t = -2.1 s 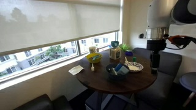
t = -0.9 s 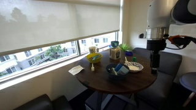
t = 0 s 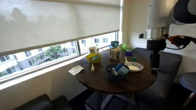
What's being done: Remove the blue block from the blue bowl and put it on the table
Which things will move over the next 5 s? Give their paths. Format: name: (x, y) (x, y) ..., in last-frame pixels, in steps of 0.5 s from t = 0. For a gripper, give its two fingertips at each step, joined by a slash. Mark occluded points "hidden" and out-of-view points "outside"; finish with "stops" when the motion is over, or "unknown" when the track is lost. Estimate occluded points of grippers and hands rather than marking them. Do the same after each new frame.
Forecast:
blue block: (118, 68) (118, 68) (118, 68) (118, 68) (118, 68) (118, 68) (118, 68) (118, 68) (118, 68) (118, 67) (119, 63)
gripper: (152, 67)/(153, 74) (152, 67)/(153, 74) (152, 65)/(151, 71) (148, 50)/(144, 54) (147, 49)/(143, 52) (133, 54)/(126, 54) (125, 59)/(118, 56) (127, 63)/(119, 62) (125, 64)/(118, 63) (123, 66)/(118, 65) (121, 64)/(118, 64)

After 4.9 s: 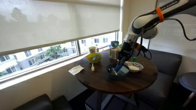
blue block: (119, 67) (119, 53) (127, 51) (125, 50) (119, 49) (115, 50) (112, 54) (113, 59) (114, 62) (112, 61) (111, 62)
gripper: (121, 66)/(118, 65) (121, 53)/(118, 52) (131, 50)/(128, 49) (129, 45)/(126, 45) (123, 46)/(120, 47) (118, 51)/(115, 51) (114, 51)/(111, 52) (115, 57)/(112, 58) (116, 56)/(114, 58) (113, 57)/(111, 59) (112, 58)/(109, 60)

